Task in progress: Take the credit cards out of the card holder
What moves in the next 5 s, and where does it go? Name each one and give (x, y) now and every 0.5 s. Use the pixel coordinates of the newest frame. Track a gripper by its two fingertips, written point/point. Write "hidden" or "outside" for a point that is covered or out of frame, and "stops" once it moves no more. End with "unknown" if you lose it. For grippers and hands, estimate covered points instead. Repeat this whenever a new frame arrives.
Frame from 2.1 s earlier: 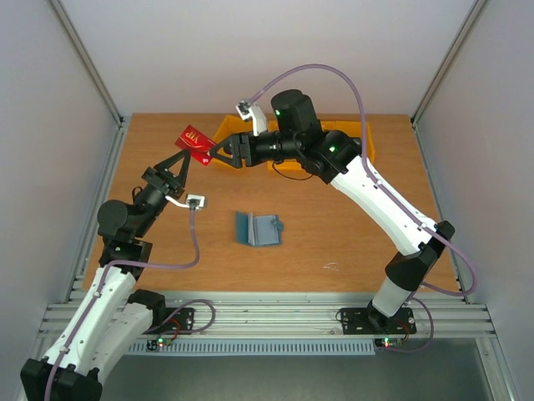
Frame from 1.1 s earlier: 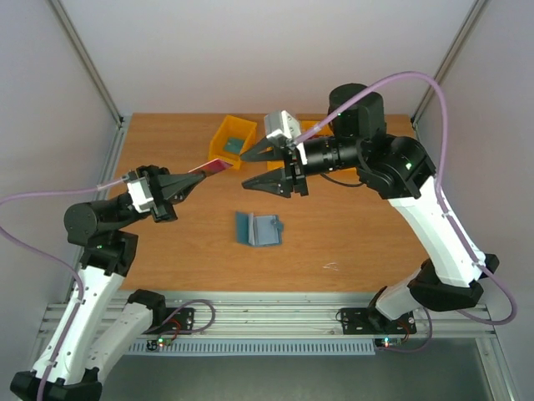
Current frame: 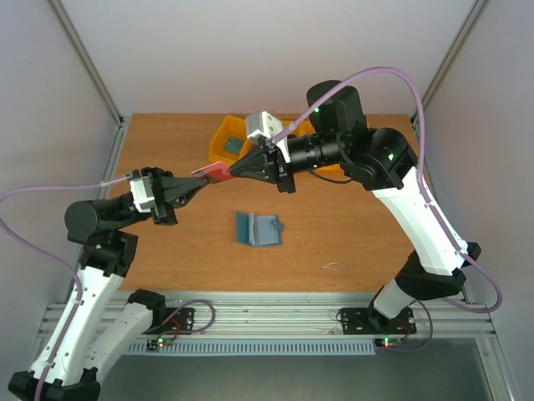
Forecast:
red credit card: (214, 172) (217, 171) (219, 168) hidden hidden hidden hidden (317, 142) hidden hidden hidden
robot's left gripper: (206, 177)/(206, 177) (210, 177)/(210, 177) (212, 172)/(212, 173) (212, 175)/(212, 176) (204, 153)/(217, 180) (173, 195)/(198, 189) (163, 211)/(188, 200) stops
robot's right gripper: (232, 173)/(232, 173) (232, 171)/(232, 171) (233, 168)/(233, 167) (232, 175)/(231, 167) (233, 166)/(233, 166) (302, 129)/(302, 129) (323, 132)/(323, 132) (323, 133)/(323, 133) (321, 132)/(321, 132) (320, 136)/(319, 133) (322, 148)/(319, 129)

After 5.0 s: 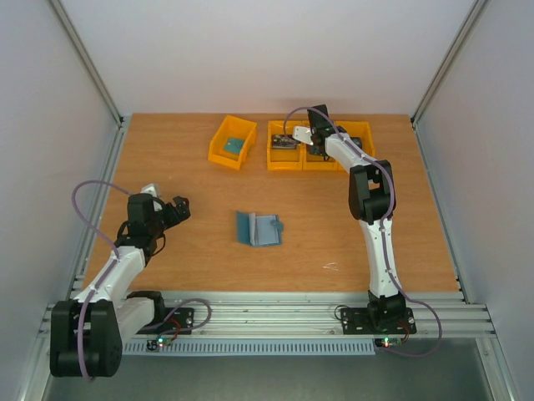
blue card holder: (259, 229) (259, 229) (259, 229) (259, 230) (257, 230) (257, 211) (257, 185) (253, 181) (251, 186) (250, 186) (247, 188)
robot's left gripper: (161, 212)/(186, 200) (165, 207)/(190, 198) (210, 197)/(229, 204) (235, 217)/(253, 222) (243, 227)/(257, 232) (249, 213)/(249, 213) (250, 186)/(250, 187) (244, 186)/(244, 187) stops
robot's right gripper: (322, 148)/(319, 129) (326, 128)/(324, 101) (289, 139)/(308, 115) (274, 226)/(284, 223) (272, 233)/(276, 232) (273, 221)/(284, 213) (281, 191)/(292, 168) (285, 201)/(295, 175) (287, 197)/(295, 172) (284, 204)/(293, 181) (269, 210)/(275, 187)

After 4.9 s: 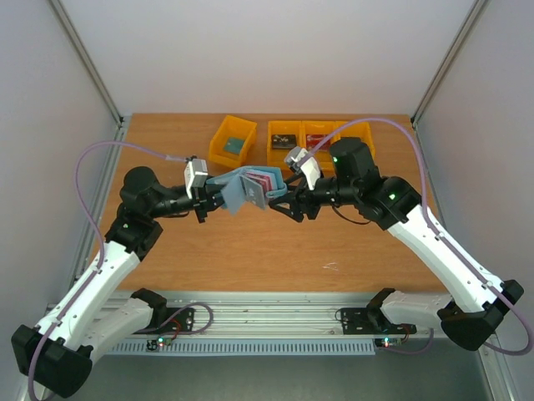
blue card holder: (247, 188) (247, 189) (246, 190) (245, 191) (244, 192) (242, 191) (243, 190) (243, 190) (244, 193) (245, 205) (242, 209)
robot's left gripper: (240, 186)/(240, 187) (240, 186)/(240, 187) (240, 187)/(240, 188) (240, 187)/(240, 188) (240, 187)/(240, 188) (240, 188)/(241, 189) (240, 188)/(241, 189) (240, 188)/(241, 189) (241, 193)/(241, 194) (239, 184)/(243, 202) (240, 186)/(243, 207)
robot's right gripper: (272, 208)/(278, 185) (272, 214)/(278, 188) (269, 219)/(274, 191) (261, 225)/(266, 192) (253, 217)/(263, 180) (247, 220)/(256, 182) (244, 220)/(254, 182) (250, 216)/(263, 178) (254, 198)/(261, 181) (247, 212)/(249, 206) (246, 215)/(247, 213)

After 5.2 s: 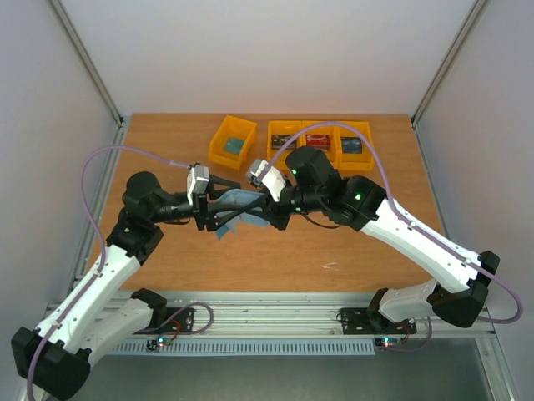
blue card holder: (240, 211) (240, 200) (241, 192) (240, 190) (237, 187) (235, 181) (236, 182) (237, 184) stops
robot's left gripper: (239, 186)/(243, 208) (241, 205)/(242, 206) (241, 198)/(241, 199) (240, 198)/(241, 199) (237, 191)/(240, 204) (228, 174)/(243, 198) (218, 170)/(239, 185) (231, 182)/(232, 182) (234, 187)/(235, 188) stops
robot's right gripper: (245, 210)/(246, 209) (245, 204)/(245, 201) (266, 197)/(273, 180) (261, 196)/(267, 183) (251, 197)/(251, 195) (249, 178)/(251, 176) (247, 185)/(248, 183) (256, 191)/(257, 189) (267, 190)/(273, 178) (270, 189)/(275, 179) (254, 192)/(259, 183)

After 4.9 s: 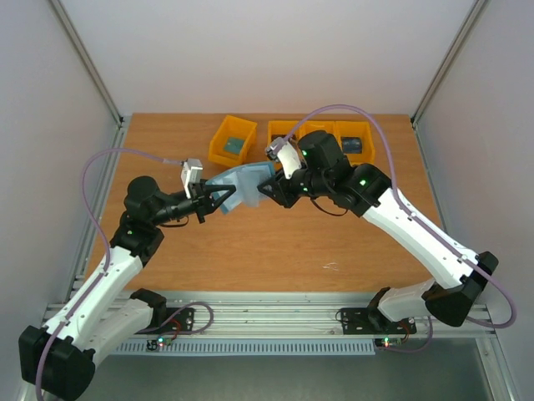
blue card holder: (240, 185) (237, 185) (235, 183) (236, 179) (235, 179) (236, 179) (235, 178) (233, 176) (272, 175) (243, 189) (216, 186)
robot's left gripper: (234, 187)/(234, 188) (231, 182)/(237, 194) (234, 192)/(237, 198) (233, 189)/(234, 191) (233, 189)/(234, 191) (233, 190)/(234, 191) (233, 190)/(234, 191) (232, 189)/(233, 190) (219, 175)/(231, 185) (217, 178)/(236, 193) (204, 176)/(228, 184)
robot's right gripper: (259, 190)/(263, 182) (247, 191)/(247, 190) (241, 195)/(241, 194) (262, 189)/(267, 177) (258, 193)/(263, 179) (257, 200)/(261, 186) (260, 202)/(262, 191) (253, 189)/(253, 188) (293, 179)/(293, 178) (265, 194)/(265, 193) (235, 198)/(236, 198)

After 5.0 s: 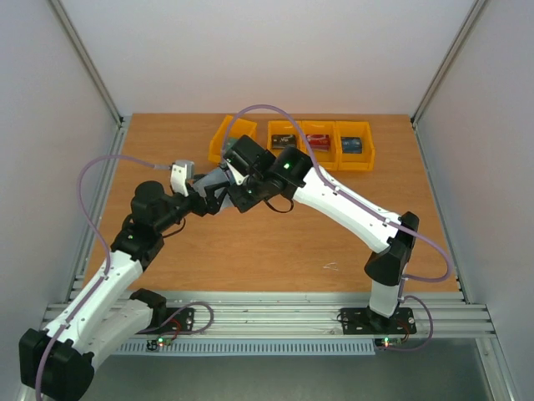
blue card holder: (216, 186) (212, 184) (216, 188) (225, 186) (221, 180) (216, 174) (214, 167) (222, 159) (234, 154) (244, 151) (251, 159)
robot's left gripper: (205, 176)/(229, 184) (193, 184)/(218, 187) (204, 178)/(218, 194) (206, 181)/(217, 201) (199, 174)/(215, 195) (199, 168)/(218, 187) (214, 176)/(215, 177) (220, 166)/(220, 168) (228, 170)/(228, 171) (212, 167)/(224, 181) (181, 167)/(193, 170)
robot's right gripper: (236, 199)/(236, 199) (233, 196)/(233, 196) (242, 203)/(243, 202) (255, 202)/(255, 202) (249, 192)/(249, 192) (236, 183)/(236, 183) (238, 183)/(239, 179) (250, 166)/(252, 155) (251, 160)/(251, 159) (252, 167)/(252, 166) (262, 161)/(264, 159)

